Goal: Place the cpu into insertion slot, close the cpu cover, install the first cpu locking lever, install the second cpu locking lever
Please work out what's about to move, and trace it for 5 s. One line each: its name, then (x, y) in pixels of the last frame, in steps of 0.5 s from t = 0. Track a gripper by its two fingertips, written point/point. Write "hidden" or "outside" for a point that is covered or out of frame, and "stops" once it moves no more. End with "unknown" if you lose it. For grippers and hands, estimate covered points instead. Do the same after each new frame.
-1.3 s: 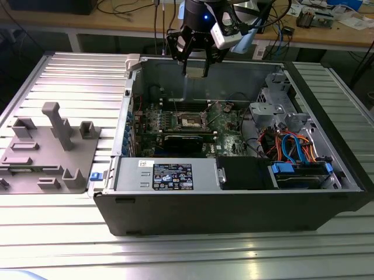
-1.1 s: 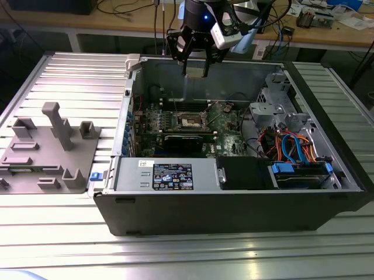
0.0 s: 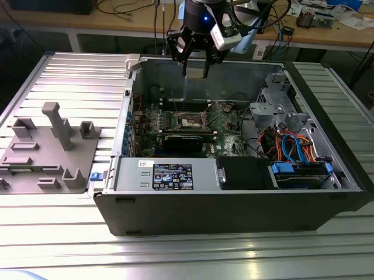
square silver CPU chip: (195, 73) (195, 74) (194, 76) (194, 78) (194, 78) (194, 78) (194, 79) (194, 80) stops
gripper: (204, 75)/(185, 74) (204, 76)/(185, 74) (203, 79)/(185, 78) (203, 80)/(185, 78) (203, 80)/(185, 79) (203, 80)/(185, 79) (203, 82)/(185, 80) stops

